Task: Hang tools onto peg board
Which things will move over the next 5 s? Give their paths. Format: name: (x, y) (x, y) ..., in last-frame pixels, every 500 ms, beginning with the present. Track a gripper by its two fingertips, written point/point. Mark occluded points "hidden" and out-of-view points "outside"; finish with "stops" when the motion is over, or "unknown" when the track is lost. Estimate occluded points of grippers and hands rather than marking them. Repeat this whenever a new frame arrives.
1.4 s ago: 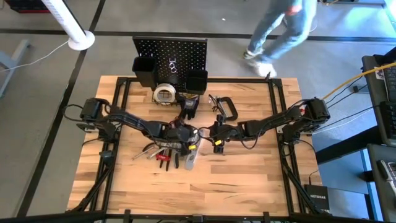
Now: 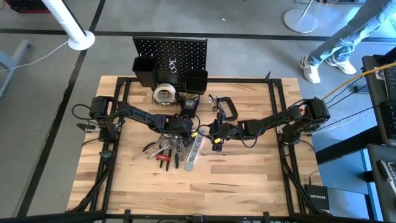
long silver socket: hidden hidden (199, 139) (200, 138) (200, 139) (200, 138) (200, 131) (196, 110) (195, 83) (198, 78) (198, 79)
robot's left gripper: (189, 129)/(191, 133) (190, 131)/(191, 133) (194, 136)/(195, 139) (197, 137)/(198, 141) (197, 137)/(198, 141) (197, 136)/(198, 142) (182, 132)/(184, 141) (176, 133)/(178, 141) stops
robot's right gripper: (205, 136)/(207, 126) (205, 136)/(207, 126) (203, 140)/(203, 131) (200, 144)/(199, 135) (200, 141)/(200, 138) (200, 140)/(200, 137) (201, 138)/(201, 134) (194, 112)/(195, 108) (196, 82)/(198, 78) (196, 81)/(199, 76) (198, 84)/(201, 76)

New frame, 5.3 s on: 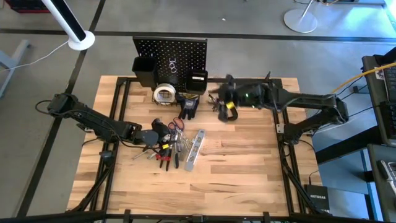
silver spirit level: (194, 151) (195, 151) (195, 151) (198, 150) (202, 149) stops
robot's right gripper: (206, 104)/(208, 95) (202, 135)/(202, 126) (197, 144)/(197, 136) (201, 144)/(201, 137) (201, 139)/(201, 132) (201, 141)/(203, 135) (201, 142)/(204, 136) (201, 137)/(202, 134) (193, 135)/(195, 131) (192, 129)/(193, 125) (196, 105)/(198, 100)

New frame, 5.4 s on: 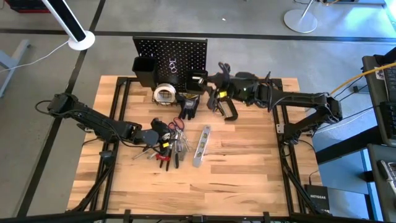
robot's left gripper: (174, 132)/(177, 139) (174, 131)/(177, 138) (174, 131)/(177, 138) (174, 131)/(177, 138) (174, 131)/(177, 138) (174, 131)/(177, 138) (177, 131)/(180, 138) (185, 134)/(187, 143) (183, 139)/(184, 148) (182, 142)/(183, 151) (180, 136)/(182, 144)
robot's right gripper: (198, 81)/(201, 77) (197, 78)/(199, 74) (197, 81)/(200, 75) (199, 83)/(203, 76) (211, 114)/(212, 106) (210, 139)/(210, 132) stops

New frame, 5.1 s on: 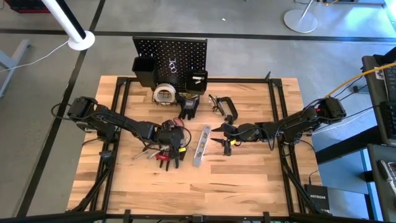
robot's left gripper: (180, 136)/(182, 144) (180, 134)/(183, 144) (180, 133)/(184, 147) (180, 138)/(181, 152) (180, 139)/(181, 153) (179, 140)/(180, 152) (179, 140)/(180, 152) (180, 142)/(181, 151) (180, 140)/(182, 150) (186, 133)/(187, 143) (195, 122)/(196, 132)
robot's right gripper: (211, 139)/(212, 131) (211, 139)/(212, 131) (211, 139)/(212, 132) (211, 139)/(212, 132) (211, 139)/(212, 132) (211, 139)/(212, 132) (211, 139)/(212, 132) (211, 139)/(212, 132) (211, 139)/(212, 132) (210, 138)/(211, 130) (201, 132)/(203, 120)

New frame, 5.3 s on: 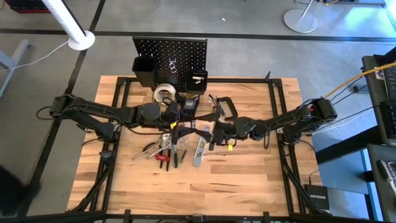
large dark socket: (194, 125) (194, 125) (194, 129) (195, 129) (196, 109) (196, 80) (195, 76) hidden hidden (202, 80) (202, 80)
robot's left gripper: (196, 120)/(197, 129) (196, 121)/(197, 130) (195, 119)/(196, 128) (181, 108)/(183, 117) (167, 122)/(171, 130) (166, 127)/(171, 134) stops
robot's right gripper: (192, 131)/(194, 119) (188, 131)/(189, 123) (189, 129)/(189, 125) (190, 128)/(191, 124) (190, 106)/(191, 102) (194, 82)/(196, 77) (193, 82)/(194, 79) (193, 83)/(196, 75) (192, 100)/(193, 90) (189, 138)/(187, 128) (193, 149)/(190, 140)

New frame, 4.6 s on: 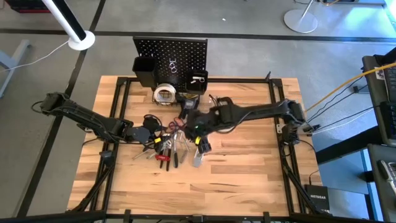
robot's right gripper: (191, 142)/(188, 132) (192, 150)/(189, 141) (187, 158)/(183, 150) (186, 160)/(182, 154) (185, 156)/(184, 154) (188, 143)/(187, 141) (198, 116)/(197, 114) (199, 82)/(200, 79) (197, 86)/(197, 83) (197, 88)/(197, 84) (198, 94)/(199, 87)

